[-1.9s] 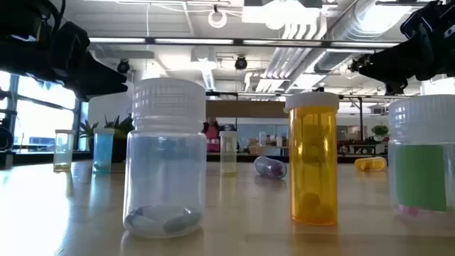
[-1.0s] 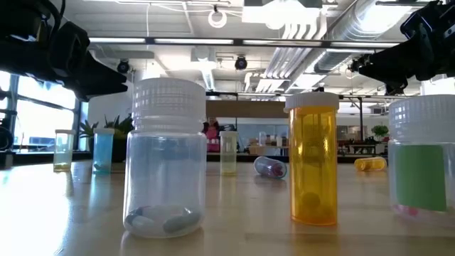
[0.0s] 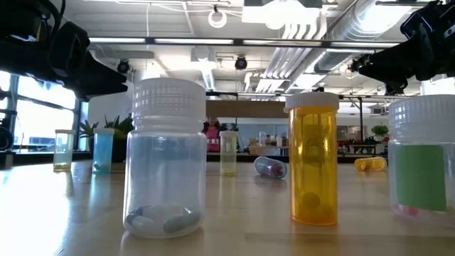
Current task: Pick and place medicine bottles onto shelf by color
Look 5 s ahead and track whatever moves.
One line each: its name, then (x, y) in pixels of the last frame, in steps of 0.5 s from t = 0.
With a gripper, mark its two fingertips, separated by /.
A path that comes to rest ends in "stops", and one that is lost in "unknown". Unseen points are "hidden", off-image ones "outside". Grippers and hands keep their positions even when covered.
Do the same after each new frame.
robot's left gripper: (127, 88)/(127, 81) (127, 88)/(127, 81) (127, 88)/(127, 81) (127, 88)/(127, 81) (127, 88)/(127, 81) (127, 88)/(127, 81) (128, 88)/(127, 81) (128, 88)/(127, 81) (128, 87)/(127, 78) (128, 41)/(125, 31) (121, 60)/(114, 48)

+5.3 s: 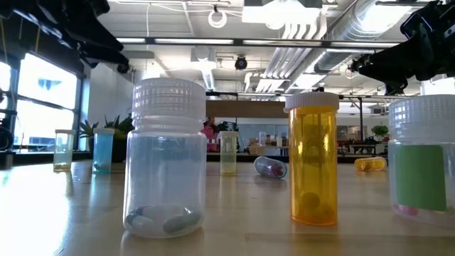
pale yellow pill bottle: (63, 150) (63, 150) (63, 150) (63, 150) (63, 150) (63, 150) (63, 150) (67, 143) (111, 103) (159, 62) (178, 58)
robot's left gripper: (129, 62)/(124, 50) (93, 76)/(90, 63) (76, 90)/(83, 80) (67, 114)/(74, 111) (64, 127)/(70, 128) (62, 135)/(67, 138) (63, 139)/(64, 141) (63, 136)/(63, 137) (114, 94)/(115, 93) (157, 52)/(161, 50) (177, 55)/(182, 54)

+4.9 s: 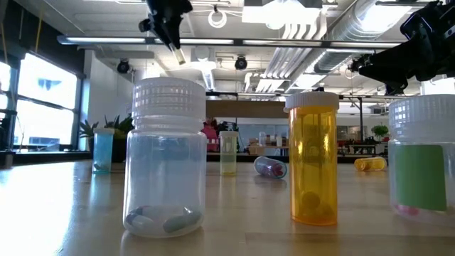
pale yellow pill bottle: (177, 53) (183, 78) hidden hidden hidden hidden hidden hidden hidden hidden hidden
robot's left gripper: (173, 51)/(178, 49) (177, 74)/(182, 73) (176, 90)/(181, 89) (174, 92)/(179, 92) (175, 91)/(179, 91) (176, 91)/(181, 91) (177, 91)/(183, 91) (181, 85)/(187, 84) (184, 62)/(190, 60) (165, 43)/(170, 41) (148, 37)/(152, 33)

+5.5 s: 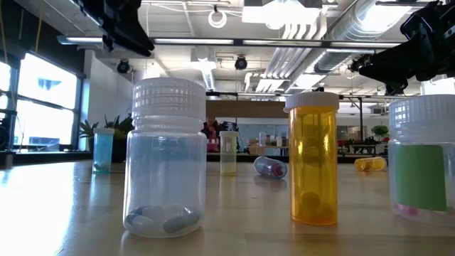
robot's left gripper: (150, 56)/(153, 50) (159, 62)/(160, 55) (170, 31)/(168, 21) (174, 24)/(172, 15) (174, 24)/(172, 15) (173, 31)/(170, 22) (172, 31)/(170, 22) (170, 37)/(168, 28) stops
robot's right gripper: (368, 63)/(359, 73) (368, 63)/(358, 73) (364, 54)/(357, 70) (358, 33)/(353, 49) (365, 24)/(361, 41) (367, 1)/(364, 22) (386, 60)/(392, 73) (391, 96)/(403, 103) (398, 121)/(410, 124) (400, 136)/(413, 136) (404, 151)/(415, 149)

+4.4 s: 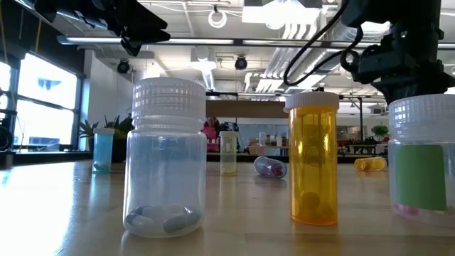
clear bottle with white cap: hidden hidden hidden hidden (314, 65) (306, 53) (299, 55) (290, 74) (284, 91) (283, 98) (282, 98)
robot's right gripper: (399, 133)/(411, 134) (404, 151)/(415, 148) (410, 150)/(417, 148) (357, 99)/(361, 103) (314, 59)/(319, 64) (302, 48)/(307, 51) (296, 50)/(302, 53) (288, 73)/(294, 75) (282, 90)/(288, 91) (281, 95)/(287, 96) (278, 96)/(286, 97)

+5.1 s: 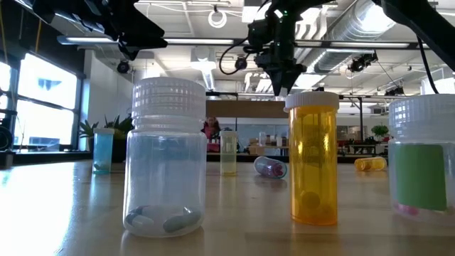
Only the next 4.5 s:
robot's left gripper: (167, 45)/(165, 36) (167, 45)/(165, 36) (167, 45)/(165, 36) (162, 54)/(160, 45) (147, 75)/(145, 67) (122, 82)/(119, 72) (94, 80)/(86, 70) (79, 78)/(66, 69) (90, 102)/(82, 96) (105, 125)/(107, 122)
robot's right gripper: (277, 96)/(285, 97) (279, 95)/(286, 95) (275, 74)/(282, 76) (276, 43)/(282, 47) (288, 55)/(291, 58) (305, 58)/(308, 64) (303, 63)/(304, 71) (302, 63)/(302, 71) (298, 50)/(300, 56) (300, 48)/(301, 55)

